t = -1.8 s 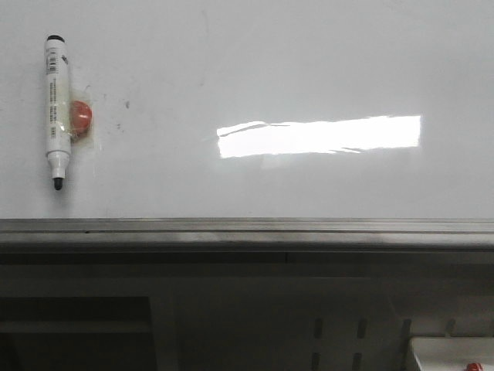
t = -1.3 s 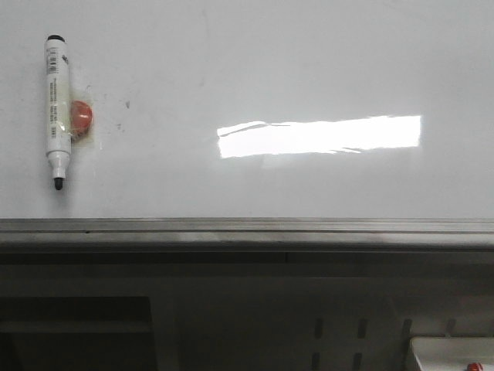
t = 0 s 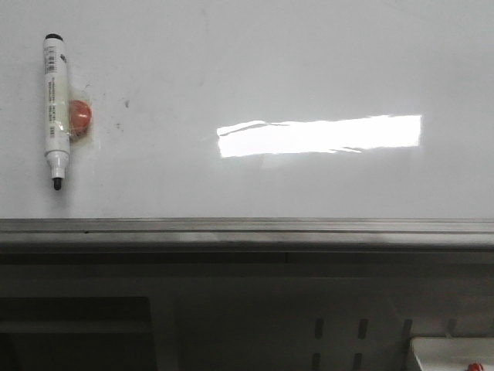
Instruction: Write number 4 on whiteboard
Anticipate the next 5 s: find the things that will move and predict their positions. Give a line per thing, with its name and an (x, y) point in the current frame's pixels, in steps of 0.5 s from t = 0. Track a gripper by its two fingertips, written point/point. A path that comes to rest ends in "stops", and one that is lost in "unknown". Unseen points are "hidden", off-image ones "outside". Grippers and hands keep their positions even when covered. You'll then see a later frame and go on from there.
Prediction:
white marker with taped red magnet: (58, 112) (58, 112) (58, 112) (58, 112) (58, 112) (65, 109) (85, 80) (64, 8) (76, 19) (74, 34) (115, 82)
robot's left gripper: outside outside outside outside (53, 131)/(88, 129) (86, 141)/(104, 141) (111, 125)/(120, 127) (68, 5)/(75, 20) (74, 20)/(79, 39) (71, 34)/(75, 52) (112, 86)/(115, 103)
robot's right gripper: outside outside outside outside outside outside outside outside outside outside (74, 37)/(160, 30)

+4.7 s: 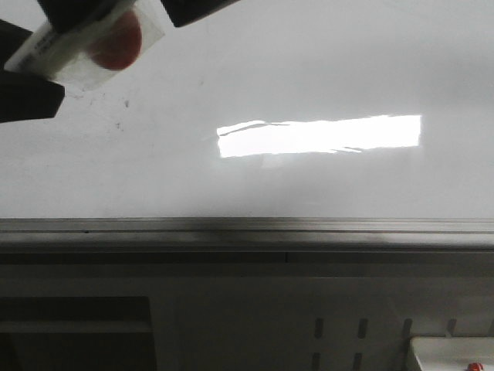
white marker with taped red magnet: (73, 37) (143, 112) (145, 113) (146, 103) (147, 80) (151, 59) (163, 49) (176, 39) (197, 64) (218, 89) (208, 45)
robot's left gripper: (71, 41)/(75, 60) (142, 115)/(146, 130) (144, 132)/(148, 148) (145, 127)/(150, 142) (145, 126)/(149, 145) outside/(78, 38) outside outside outside stops
robot's right gripper: outside (105, 96)/(179, 73) (181, 89)/(234, 65) (177, 85)/(205, 75) (173, 80)/(191, 75) outside outside (176, 13)/(187, 8) (146, 82)/(159, 75) (219, 73)/(230, 68) outside

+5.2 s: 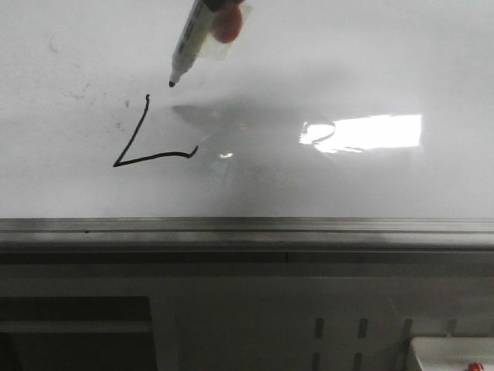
white marker with taped red magnet: (201, 20) (194, 59) (177, 136) (113, 81) (84, 87) (68, 87) (53, 87) (42, 93) (38, 108) (34, 124) (31, 126)
robot's left gripper: outside outside outside (30, 3)/(61, 50) (119, 74)/(144, 114) (126, 88)/(137, 107) (122, 96)/(130, 106) (64, 126)/(75, 122) (57, 145)/(68, 141) (58, 146)/(72, 140) (38, 124)/(75, 108)
robot's right gripper: outside (198, 30)/(210, 25) (185, 131)/(198, 124) (120, 52)/(138, 48) (85, 59)/(106, 53) (93, 57)/(112, 50) (81, 59)/(151, 27) outside outside outside outside

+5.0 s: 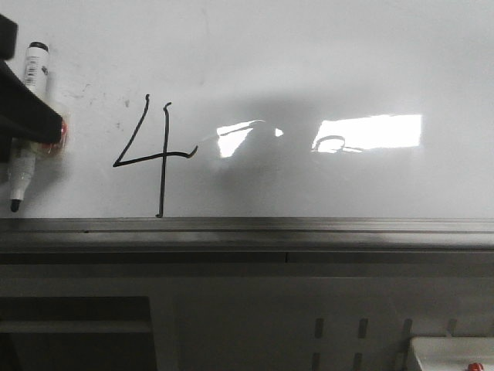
robot's left gripper: (38, 124)/(75, 108) outside stops

